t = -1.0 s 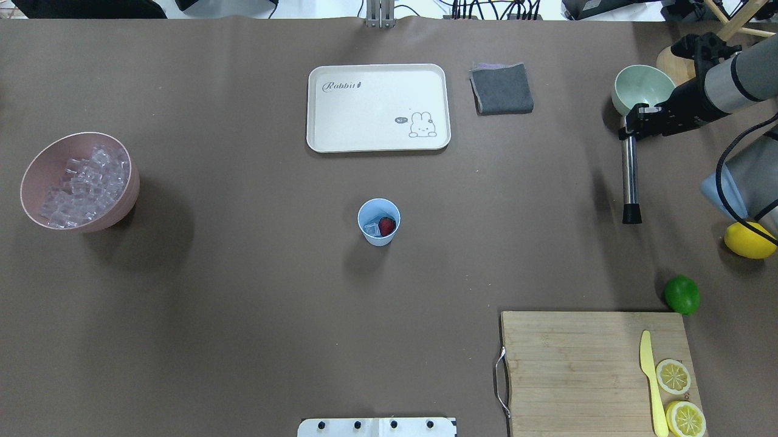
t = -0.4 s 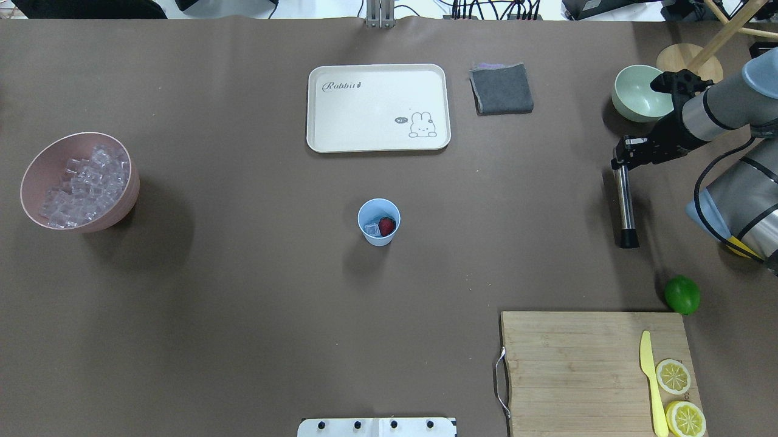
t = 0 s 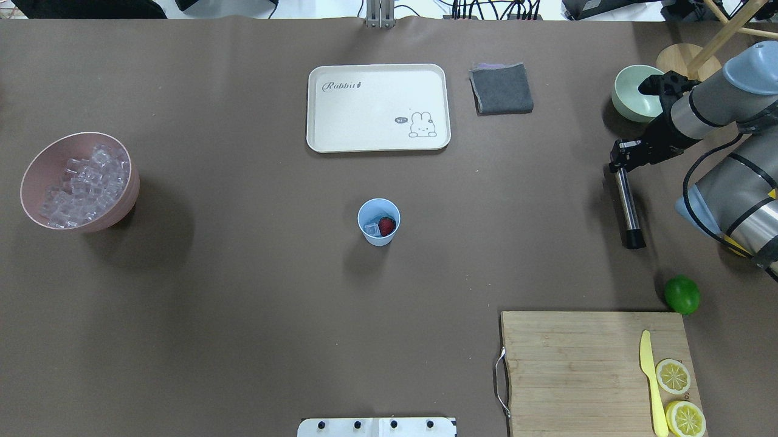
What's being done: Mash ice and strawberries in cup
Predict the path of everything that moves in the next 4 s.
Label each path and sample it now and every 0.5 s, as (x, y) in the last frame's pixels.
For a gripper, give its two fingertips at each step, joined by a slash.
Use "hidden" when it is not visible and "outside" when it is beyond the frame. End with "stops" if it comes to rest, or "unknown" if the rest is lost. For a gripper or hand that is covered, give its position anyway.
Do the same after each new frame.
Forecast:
robot's right gripper: (610, 169)/(621, 169) (608, 167)/(628, 167) (627, 142)/(666, 145) (678, 107)/(720, 112) (735, 89)/outside outside outside (777, 108)/outside (762, 118)/outside

